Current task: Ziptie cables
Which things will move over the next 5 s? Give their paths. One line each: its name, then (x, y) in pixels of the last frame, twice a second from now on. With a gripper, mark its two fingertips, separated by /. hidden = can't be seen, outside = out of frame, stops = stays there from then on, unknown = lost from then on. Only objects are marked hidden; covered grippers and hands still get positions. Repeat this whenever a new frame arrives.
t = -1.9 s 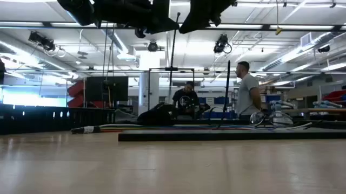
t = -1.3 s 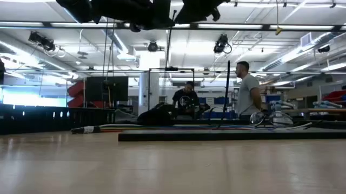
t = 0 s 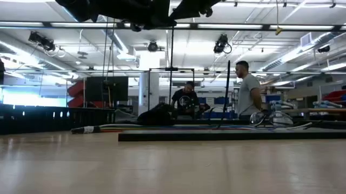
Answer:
black zip tie: (172, 56) (172, 53) (172, 50) (168, 50) (165, 53) (166, 52) (168, 49) (159, 47) (153, 52) (157, 55) (144, 47)
left gripper: (176, 25)/(175, 22) (176, 27)/(174, 24) (176, 29)/(174, 26) (180, 31)/(177, 28) (181, 32)/(178, 28) (181, 32)/(178, 28) (180, 32)/(177, 28) (179, 35)/(174, 30) (178, 34)/(171, 29) (177, 32)/(170, 27) outside
right gripper: (172, 19)/(170, 16) (178, 20)/(175, 18) (183, 22)/(181, 20) (179, 20)/(176, 17) (178, 19)/(176, 16) (176, 18)/(174, 15) (174, 16)/(171, 14) (179, 17)/(174, 11) (190, 22)/(183, 14) (191, 26)/(186, 18) (182, 25)/(176, 17)

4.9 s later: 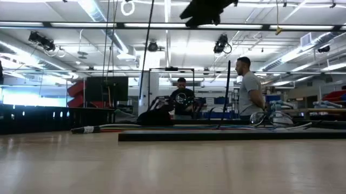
black zip tie: (146, 47) (136, 46) (146, 39) (153, 32) (149, 33) (149, 35) (152, 75) (154, 128) stops
left gripper: outside outside outside outside outside outside outside outside outside (135, 82)/(142, 80) (144, 121)/(155, 114)
right gripper: (187, 25)/(180, 17) (162, 23)/(160, 14) (173, 16)/(166, 6) (182, 10)/(172, 0) (182, 8)/(178, 1) (184, 10)/(174, 1) (184, 12)/(169, 1) (166, 15)/(162, 5) (172, 29)/(172, 19) (182, 39)/(181, 30) (188, 38)/(188, 27)

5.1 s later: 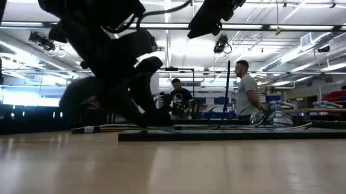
black zip tie: (154, 128) (154, 128) (154, 128) (147, 90) (138, 38) (132, 5) (132, 6) hidden hidden hidden hidden
left gripper: (145, 127)/(157, 120) (148, 130)/(161, 123) (156, 129)/(163, 125) (160, 79)/(164, 77) (163, 37)/(165, 36) outside outside outside outside outside (151, 0)/(149, 0)
right gripper: (189, 37)/(189, 26) (188, 37)/(189, 26) (188, 36)/(188, 26) (195, 27)/(195, 18) (196, 19)/(194, 13) (177, 17)/(176, 10) (169, 17)/(160, 2) (181, 26)/(151, 3) (184, 27)/(157, 6) (186, 28)/(164, 10) (189, 30)/(171, 13)

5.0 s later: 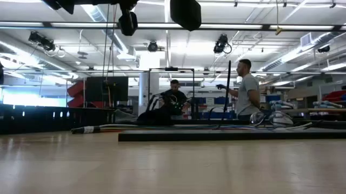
black zip tie: hidden hidden (161, 2) (162, 1) (162, 1) (163, 1) (162, 2) (159, 5) (152, 28) (138, 61) (125, 70)
left gripper: (151, 0)/(149, 0) (160, 5)/(158, 4) (167, 9)/(166, 8) (170, 5)/(168, 4) (170, 5)/(169, 3) (171, 3)/(169, 2) (172, 1)/(171, 0) (171, 4)/(169, 2) (166, 16)/(165, 13) (153, 36)/(152, 34) (137, 50)/(136, 47)
right gripper: (189, 30)/(171, 13) (189, 30)/(170, 14) (189, 30)/(169, 15) (191, 30)/(171, 13) (192, 29)/(171, 12) (193, 28)/(172, 11) (194, 26)/(172, 9) (191, 27)/(169, 6) (191, 30)/(169, 13) (196, 44)/(167, 24) (190, 53)/(172, 38)

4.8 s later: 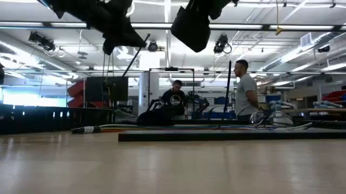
black zip tie: (131, 64) (114, 80) (108, 88) (106, 90) (107, 88) (107, 87) (107, 87) (107, 88) (108, 88) (114, 88) (125, 91)
multicoloured cable bundle: (192, 128) (192, 128) (192, 128) (192, 128) (192, 128) (193, 128) (194, 128) (193, 126) (191, 121) (190, 117) (190, 118)
left gripper: (146, 46)/(145, 44) (123, 55)/(123, 52) (116, 65)/(115, 62) (114, 70)/(112, 67) (115, 67)/(114, 64) (116, 66)/(115, 63) (116, 66)/(115, 63) (116, 66)/(115, 63) (116, 64)/(115, 62) (120, 63)/(119, 61) (130, 66)/(129, 63)
right gripper: (196, 51)/(171, 31) (180, 56)/(173, 50) (155, 67)/(152, 63) (140, 87)/(136, 84) (144, 110)/(139, 106) (146, 125)/(141, 120) (146, 128)/(140, 122) (144, 122)/(140, 117) (141, 105)/(138, 102) (140, 93)/(137, 90) (140, 94)/(137, 92)

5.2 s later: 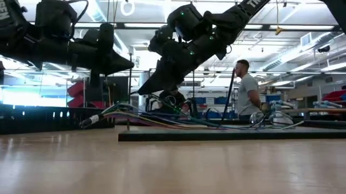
black zip tie: (129, 92) (137, 93) (136, 94) (130, 97) (127, 99) (126, 99) stops
multicoloured cable bundle: (190, 118) (195, 121) (196, 126) stops
black zip tie: (229, 99) (221, 98) stops
left gripper: (134, 67)/(133, 64) (144, 70)/(143, 66) (143, 73)/(142, 70) (138, 80)/(137, 77) (134, 84)/(133, 80) (133, 85)/(132, 82) stops
right gripper: (141, 95)/(137, 92) (148, 102)/(144, 99) (149, 104)/(144, 97) (142, 101)/(137, 94) (151, 125)/(138, 114) (149, 131)/(135, 120) (142, 132)/(130, 120) (138, 133)/(127, 121) (140, 132)/(131, 122) (142, 132)/(134, 122) (144, 132)/(137, 123)

